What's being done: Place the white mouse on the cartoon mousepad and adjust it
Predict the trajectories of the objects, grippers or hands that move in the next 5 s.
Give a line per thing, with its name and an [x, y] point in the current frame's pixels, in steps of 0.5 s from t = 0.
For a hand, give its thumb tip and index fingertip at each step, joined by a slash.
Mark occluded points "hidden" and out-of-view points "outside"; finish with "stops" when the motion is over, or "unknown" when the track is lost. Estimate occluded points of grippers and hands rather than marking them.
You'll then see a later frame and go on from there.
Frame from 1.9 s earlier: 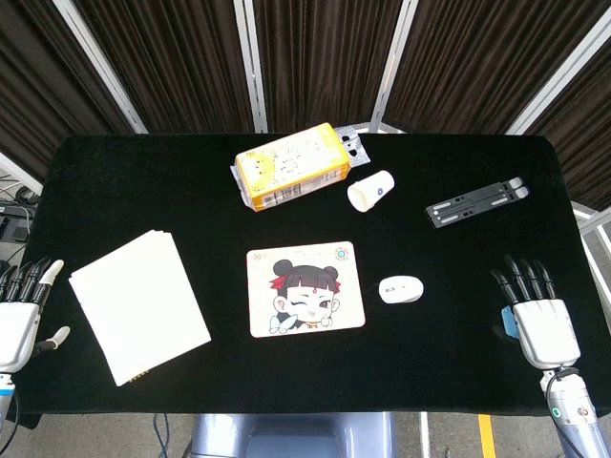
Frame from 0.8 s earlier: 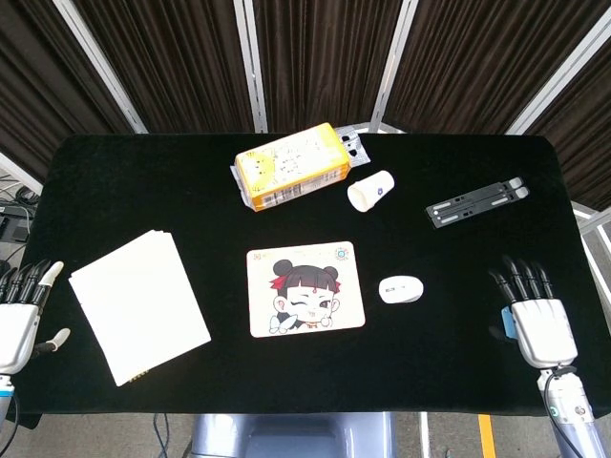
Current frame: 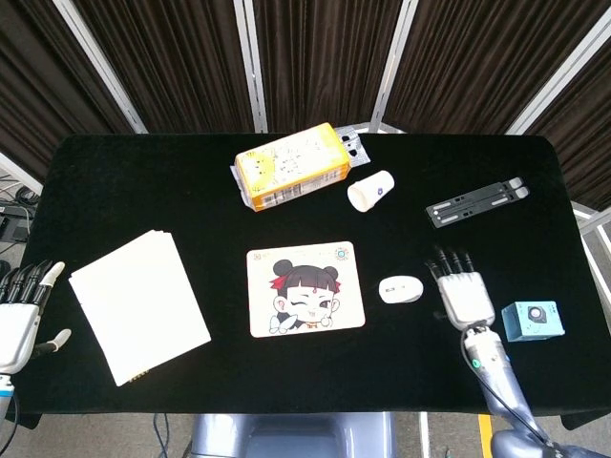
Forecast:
white mouse: [401, 289] [401, 289] [401, 289] [400, 290] [386, 280] [367, 274] [327, 281] [309, 290] [306, 296] stops
right robot hand: [435, 315]/[427, 263] [415, 313]/[409, 268] [409, 310]/[402, 268] [405, 308]/[400, 270] [392, 298]/[386, 260] [371, 294]/[369, 254] [332, 301]/[330, 261] [315, 308]/[312, 266] [312, 311]/[309, 262] [325, 306]/[322, 254] [387, 306]/[384, 253]

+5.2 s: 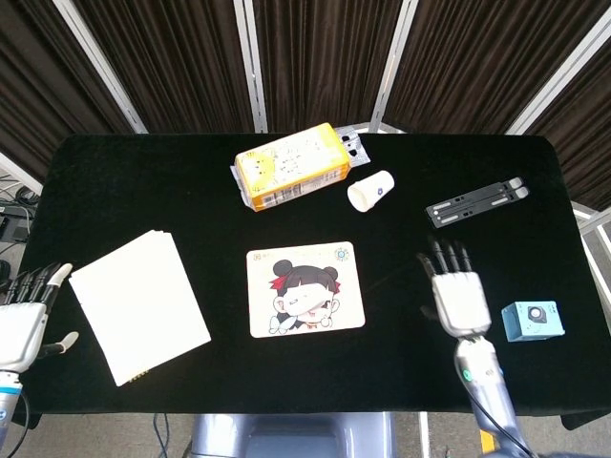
white mouse: [305, 299] [305, 299] [305, 299] [305, 299] [305, 299] [305, 298] [305, 293] [306, 286] [305, 279] [304, 274] [305, 272]
left robot hand: [76, 334]/[70, 265] [116, 312]/[123, 244] [208, 294]/[221, 232] [260, 302]/[277, 245] [287, 316]/[304, 260] [299, 320]/[318, 260] [297, 310]/[315, 251] [295, 302]/[313, 244] [290, 293]/[307, 234] [286, 285]/[302, 225] [285, 276]/[300, 217]
right robot hand: [422, 309]/[419, 255] [441, 307]/[443, 256] [450, 291]/[457, 238] [462, 280]/[476, 226] [465, 276]/[483, 221] [465, 274]/[485, 220] [461, 278]/[481, 222] stops

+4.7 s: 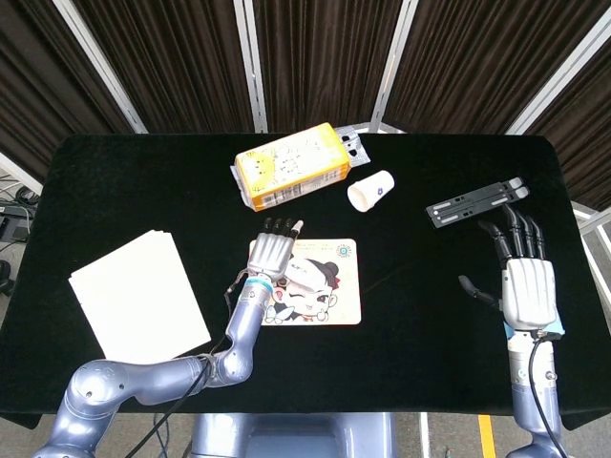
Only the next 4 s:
white mouse: [304, 273] [305, 271] [309, 271] [313, 270] [317, 269] stops
left robot hand: [285, 281]/[301, 222] [284, 273]/[299, 214] [289, 268]/[305, 208] [295, 264]/[310, 205] [302, 260]/[317, 201] [295, 252]/[309, 192] [254, 244]/[264, 180] [175, 271]/[179, 201] [82, 318]/[77, 244]
right robot hand: [461, 277]/[480, 222] [459, 278]/[478, 222] [460, 277]/[479, 222] [463, 274]/[484, 219] [464, 272]/[486, 217] [464, 274]/[486, 218] [467, 275]/[488, 221] [474, 286]/[489, 232] [482, 305]/[490, 251]

